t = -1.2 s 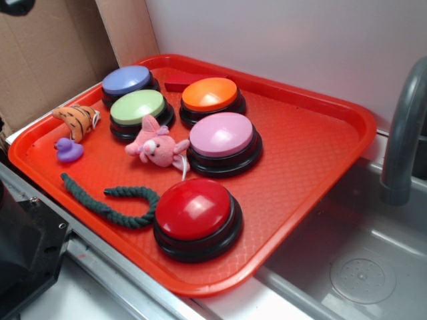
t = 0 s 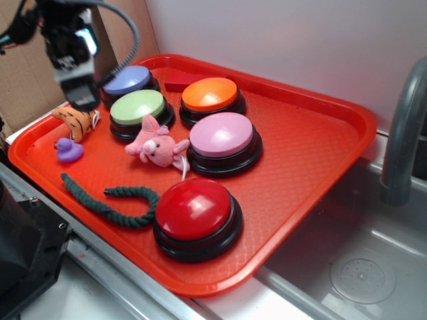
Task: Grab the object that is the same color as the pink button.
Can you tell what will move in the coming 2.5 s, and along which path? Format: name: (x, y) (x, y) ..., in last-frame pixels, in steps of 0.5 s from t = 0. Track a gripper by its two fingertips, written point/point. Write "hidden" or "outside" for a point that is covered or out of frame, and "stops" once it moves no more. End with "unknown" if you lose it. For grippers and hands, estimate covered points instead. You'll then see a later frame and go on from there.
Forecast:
pink plush toy: (157, 146) (157, 146) (158, 147) (159, 150) (148, 138) (137, 126)
robot's right gripper: (96, 58)/(101, 96) (146, 99)/(145, 141) (166, 124)/(157, 160) (174, 141)/(164, 176) (168, 143)/(162, 166) (150, 121)/(150, 139)

